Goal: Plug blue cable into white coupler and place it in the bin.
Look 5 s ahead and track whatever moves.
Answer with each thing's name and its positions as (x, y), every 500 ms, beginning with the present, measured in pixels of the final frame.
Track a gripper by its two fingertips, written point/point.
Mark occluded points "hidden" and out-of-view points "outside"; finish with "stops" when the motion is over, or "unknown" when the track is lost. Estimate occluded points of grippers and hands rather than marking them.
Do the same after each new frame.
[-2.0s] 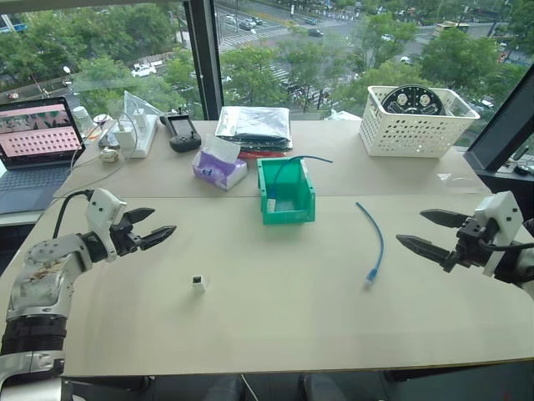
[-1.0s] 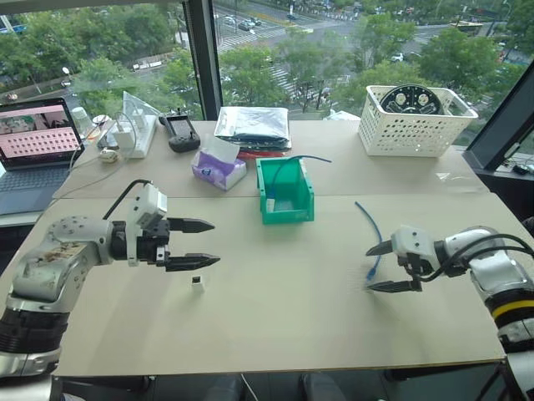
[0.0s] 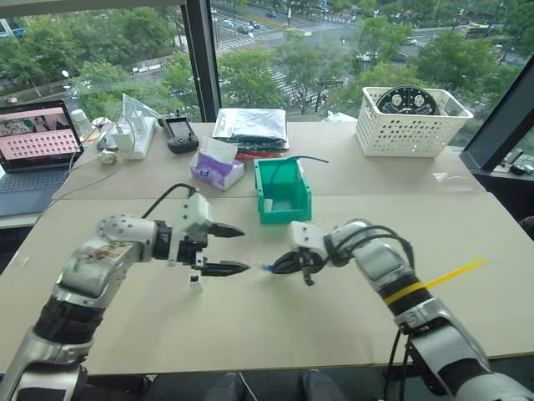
blue ethernet cable: (307, 254) (306, 258) (306, 258) (321, 247) (344, 238) (343, 249) (342, 245) (345, 233) (342, 218) (335, 196) (333, 185)
left gripper: (245, 234)/(250, 267) (259, 256)/(259, 288) (267, 256)/(268, 279) (277, 257)/(278, 262) (304, 252)/(305, 256) (308, 261)/(309, 267) (305, 261)/(306, 267) (300, 257)/(303, 268) (265, 248)/(275, 267) (193, 239)/(216, 259) (171, 267)/(206, 278)
right gripper: (272, 266)/(271, 271) (291, 242)/(287, 267) (320, 251)/(311, 274) (326, 267)/(316, 283) (323, 280)/(318, 285) (320, 261)/(323, 268) (315, 250)/(319, 258) (315, 243)/(318, 249) (316, 230)/(318, 234) (313, 220)/(316, 223) (313, 214)/(316, 217)

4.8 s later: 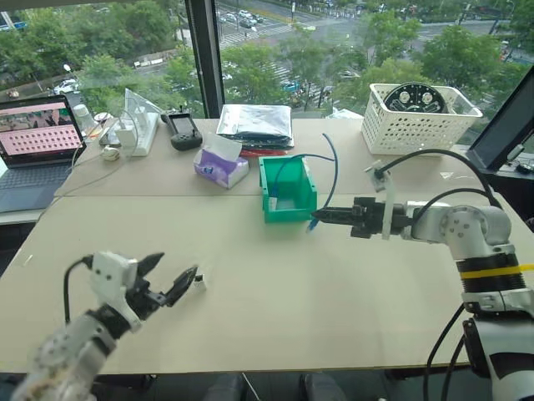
blue ethernet cable: (332, 185) (335, 186) (345, 181) (355, 182) (354, 202) (347, 213) (347, 222) (344, 221) (343, 218) (337, 213) (329, 205)
small white coupler: (198, 284) (198, 284) (222, 279) (254, 273) (292, 260) (304, 253) stops
left gripper: (164, 253)/(198, 267) (181, 289)/(219, 294) (219, 278)/(239, 284) (263, 268)/(269, 276) (301, 259)/(305, 268) (310, 254)/(314, 263) stops
right gripper: (311, 214)/(315, 217) (315, 214)/(319, 217) (323, 210)/(327, 213) (331, 210)/(334, 213) (324, 223)/(327, 228) (316, 230)/(318, 236) (319, 237)/(321, 242) (316, 236)/(319, 241) (314, 234)/(317, 239) (313, 233)/(314, 239) (311, 232)/(310, 239)

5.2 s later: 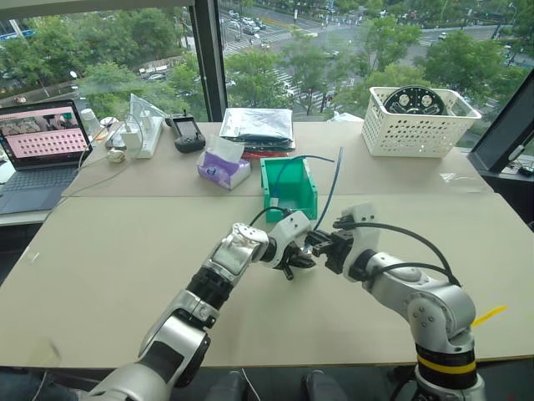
blue ethernet cable: (327, 204) (331, 208) (341, 235) (360, 214) (345, 216) (346, 216) (347, 217) (345, 220) (341, 227) stops
small white coupler: (305, 252) (307, 252) (318, 245) (305, 245) (309, 256) (306, 259) (304, 262) stops
left gripper: (311, 255)/(316, 264) (312, 254)/(317, 263) (325, 246)/(330, 256) (310, 246)/(315, 256) (314, 258)/(319, 268) (311, 261)/(316, 271) (308, 265)/(314, 275) (305, 268)/(311, 278) stops
right gripper: (309, 232)/(307, 239) (310, 232)/(310, 238) (327, 255)/(325, 261) (336, 233)/(339, 239) (318, 224)/(320, 230) (319, 228)/(321, 234) (320, 232)/(322, 237) (318, 236)/(321, 242) (314, 245)/(317, 251) (313, 248)/(316, 254) (312, 249)/(315, 255)

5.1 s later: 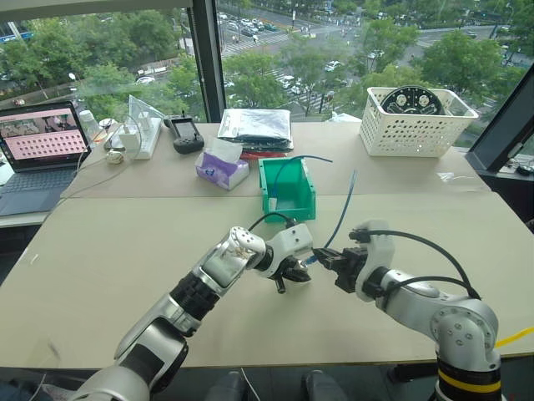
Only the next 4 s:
blue ethernet cable: (337, 224) (335, 220) (330, 220) (332, 226) (332, 228) (328, 229) (328, 220) (338, 173) (337, 127)
small white coupler: (302, 266) (301, 266) (301, 266) (302, 266) (301, 268) (299, 270) (299, 263) (304, 218) (302, 177)
left gripper: (306, 269)/(311, 279) (305, 269)/(310, 279) (305, 269)/(310, 279) (306, 269)/(311, 279) (305, 271)/(310, 281) (302, 273)/(307, 283) (298, 274)/(304, 285) (279, 273)/(292, 290) (249, 271)/(267, 290)
right gripper: (312, 249)/(315, 255) (311, 247)/(313, 254) (311, 246)/(310, 253) (310, 250)/(310, 256) (308, 252)/(308, 258) (306, 254)/(306, 260) (307, 246)/(306, 252) (314, 198)/(315, 204) (314, 155)/(315, 160)

